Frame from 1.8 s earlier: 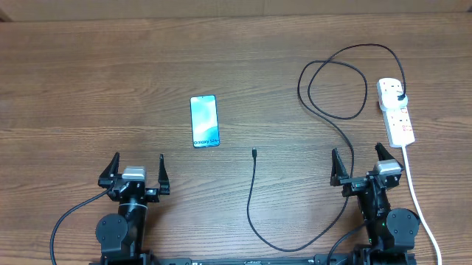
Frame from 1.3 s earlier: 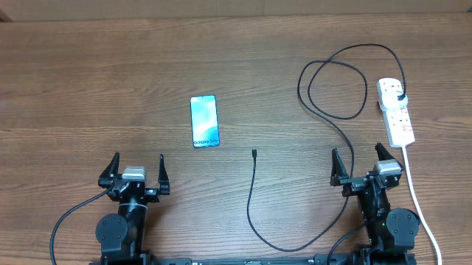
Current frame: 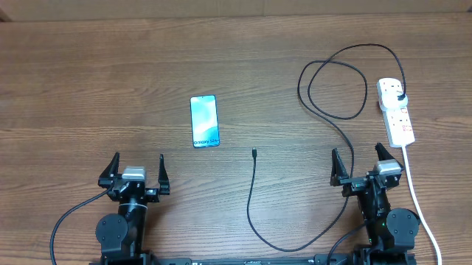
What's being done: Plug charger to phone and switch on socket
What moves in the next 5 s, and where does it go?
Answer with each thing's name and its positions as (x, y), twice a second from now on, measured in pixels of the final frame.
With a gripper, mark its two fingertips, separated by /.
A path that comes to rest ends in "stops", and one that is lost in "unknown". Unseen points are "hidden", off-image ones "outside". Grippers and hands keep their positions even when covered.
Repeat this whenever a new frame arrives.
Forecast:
robot's left gripper: (120, 155)/(161, 156) (120, 155)/(161, 156) (120, 155)/(161, 156) (120, 155)/(161, 156) (120, 155)/(161, 156) (112, 154)/(155, 154) (107, 143)/(151, 141) (110, 113)/(151, 110) (134, 101)/(172, 101) (155, 109)/(193, 106) (185, 96)/(223, 92)

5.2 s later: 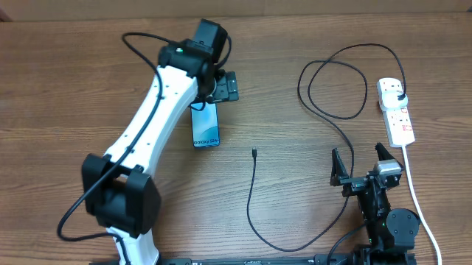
robot's left gripper: (192, 101)/(228, 95) (193, 108)/(229, 101) (189, 106)/(225, 102) (182, 104)/(217, 99) (184, 108)/(218, 104) (186, 123)/(218, 118) (189, 122)/(221, 119) (189, 121)/(222, 117) (190, 125)/(221, 121) (189, 127)/(221, 123) (188, 130)/(220, 125)

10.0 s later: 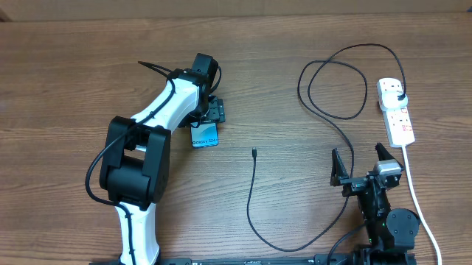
smartphone with blue screen: (204, 121) (204, 121) (204, 121) (204, 121) (204, 120) (209, 113) (229, 113) (245, 97) (256, 82) (258, 80) (254, 79)
robot's left gripper: (190, 123)/(217, 120) (190, 123)/(217, 120) (192, 123)/(216, 120) (192, 123)/(215, 120) (192, 122)/(216, 119) (195, 116)/(219, 113) (219, 115)/(241, 109) (242, 96)/(256, 82) (252, 91)/(261, 68) (253, 89)/(258, 62) (251, 89)/(256, 60)

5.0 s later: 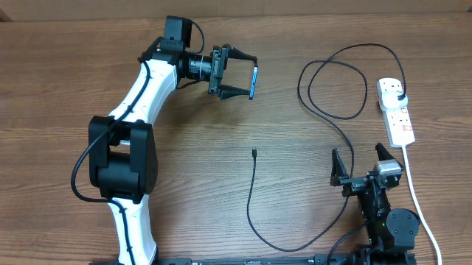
smartphone with blue screen: (254, 79) (254, 78) (253, 78) (253, 78) (254, 78) (252, 73) (250, 69) (248, 69) (247, 71) (251, 75) (251, 75)
robot's left gripper: (251, 89)/(256, 60) (252, 89)/(256, 60) (252, 89)/(256, 60) (252, 89)/(256, 60) (251, 88)/(256, 60) (248, 83)/(255, 59) (247, 78)/(254, 54) (245, 77)/(252, 54) (241, 82)/(249, 58) (248, 85)/(257, 62) (246, 84)/(256, 61)
robot's right gripper: (336, 151)/(376, 145) (336, 151)/(376, 145) (336, 151)/(376, 145) (336, 151)/(376, 145) (336, 151)/(376, 145) (336, 150)/(377, 144) (339, 147)/(380, 141) (338, 145)/(378, 140) (327, 121)/(363, 115) (313, 106)/(340, 104) (311, 99)/(333, 99)

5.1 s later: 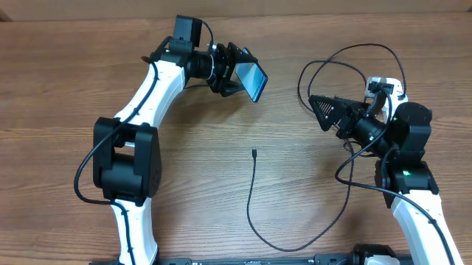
smartphone with blue screen: (251, 75) (250, 75) (259, 81) (274, 90) (291, 99) (293, 101) (295, 103) (297, 105) (303, 104) (309, 102) (313, 97)
robot's left gripper: (246, 83)/(255, 60) (244, 84)/(254, 60) (254, 90)/(266, 67) (264, 97)/(278, 74) (280, 108)/(295, 86) (283, 110)/(298, 88) (286, 110)/(302, 88) (289, 112)/(305, 90) (288, 113)/(307, 89) (281, 114)/(302, 84) (266, 100)/(284, 69)
robot's right gripper: (310, 99)/(331, 100) (295, 99)/(317, 104) (284, 99)/(309, 104) (283, 100)/(307, 104) (285, 103)/(309, 109) (287, 106)/(307, 111) (292, 108)/(301, 110) (295, 108)/(299, 109) (298, 109)/(298, 109) (310, 109)/(310, 109) (310, 100)/(310, 100)

